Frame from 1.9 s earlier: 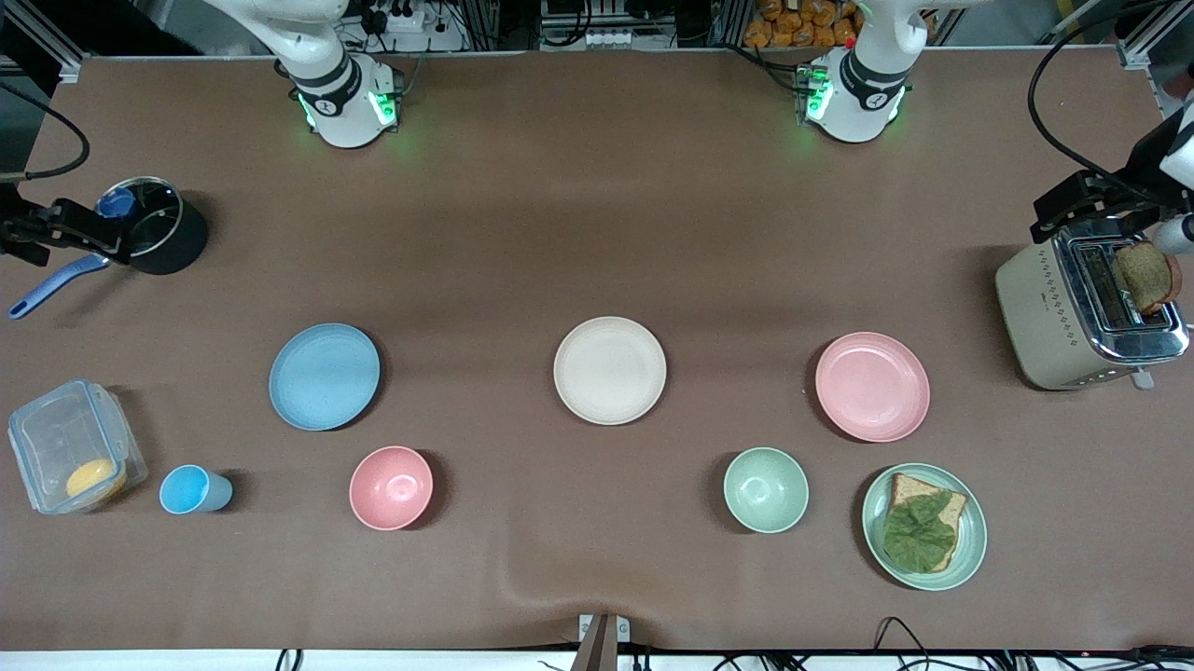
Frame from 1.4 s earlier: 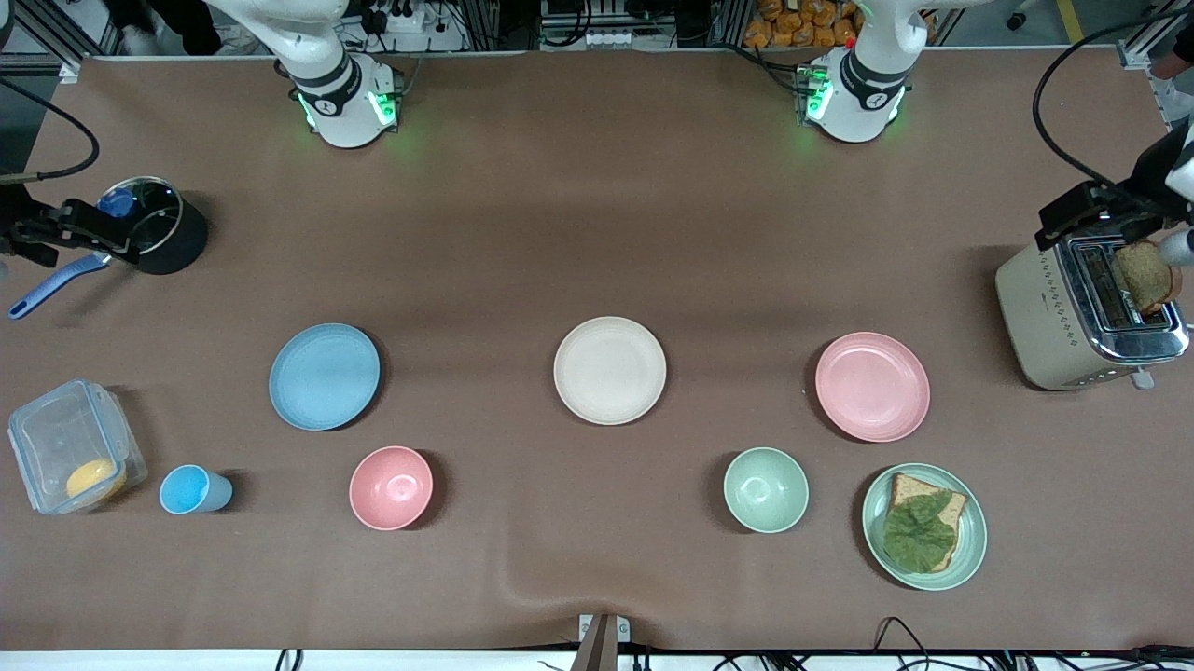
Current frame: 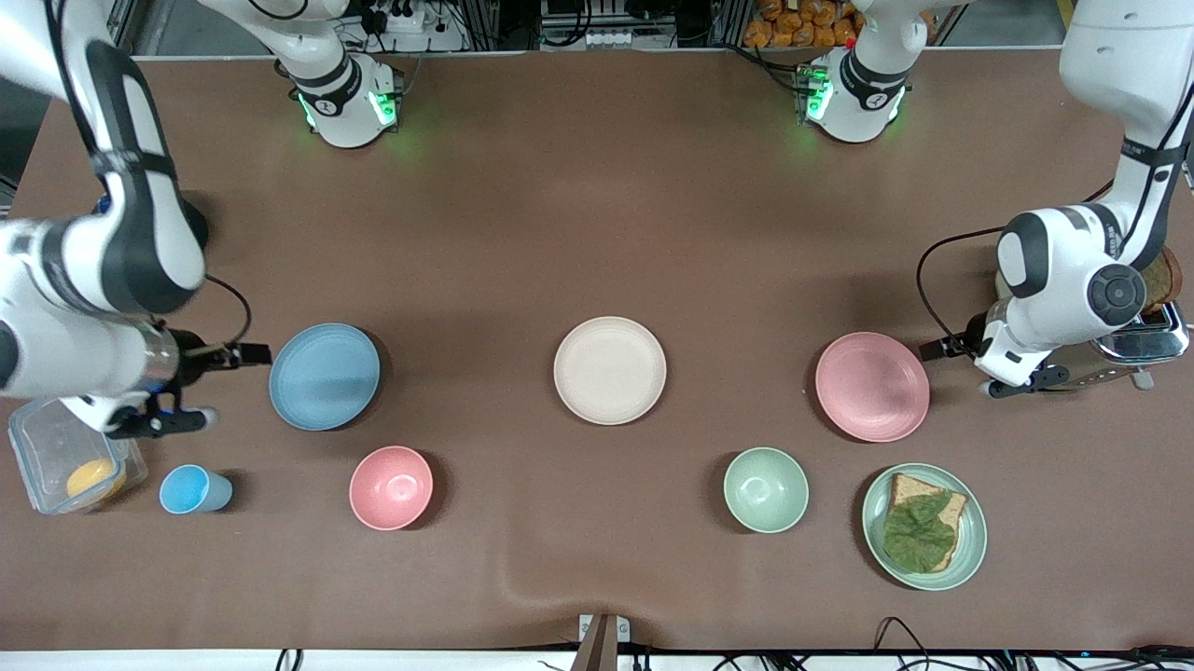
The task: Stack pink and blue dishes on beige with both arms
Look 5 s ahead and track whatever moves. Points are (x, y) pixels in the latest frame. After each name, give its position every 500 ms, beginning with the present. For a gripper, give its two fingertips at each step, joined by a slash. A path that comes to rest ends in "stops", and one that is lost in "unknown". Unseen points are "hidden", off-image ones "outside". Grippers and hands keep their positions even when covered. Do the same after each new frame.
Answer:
blue plate: (325, 376) (325, 376) (325, 376) (325, 376) (328, 375) (330, 373) (318, 368) (309, 348) (282, 313) (293, 321) (322, 326)
pink plate: (871, 386) (871, 386) (873, 386) (873, 386) (875, 386) (868, 389) (809, 364) (703, 335) (623, 334) (608, 356) (608, 365)
robot's left gripper: (925, 357)/(970, 345) (929, 369)/(970, 356) (924, 374)/(961, 362) (920, 377)/(951, 367) (918, 377)/(934, 372) (918, 378)/(921, 377) (871, 353)/(873, 352) (749, 319)/(751, 319) (675, 323)/(677, 323) (658, 343)/(660, 343) (655, 351)/(662, 350)
robot's right gripper: (212, 366)/(268, 359) (251, 390)/(297, 389) (254, 379)/(298, 379) (278, 370)/(307, 369) (282, 371)/(285, 370) (281, 372)/(283, 372) (263, 369)/(265, 368) (253, 348)/(255, 348) (227, 316)/(229, 315) (238, 322)/(240, 322) (267, 332)/(269, 331)

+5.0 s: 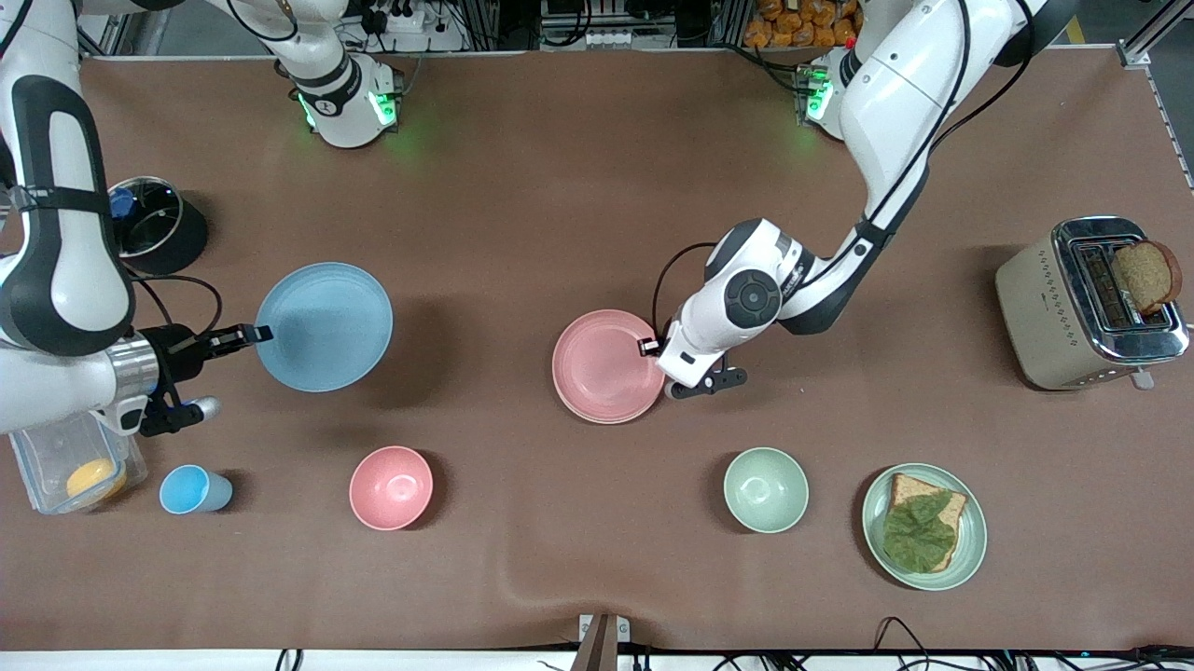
blue plate: (323, 326) (351, 329) (410, 329) (490, 331) (532, 337) (575, 344) (603, 351) (606, 357) stops
robot's left gripper: (655, 352)/(663, 350) (654, 375)/(695, 366) (849, 362)/(912, 347) (984, 279)/(1059, 262) (1003, 265)/(1081, 252) (999, 264)/(1076, 251) stops
robot's right gripper: (268, 332)/(270, 332) (291, 338)/(293, 337) (352, 340)/(354, 339) (433, 330)/(436, 329) (499, 318)/(501, 317) (536, 338)/(538, 337) (551, 347)/(553, 347) (548, 351)/(561, 348) (494, 389)/(542, 376) (311, 417)/(367, 404) (209, 356)/(277, 345)

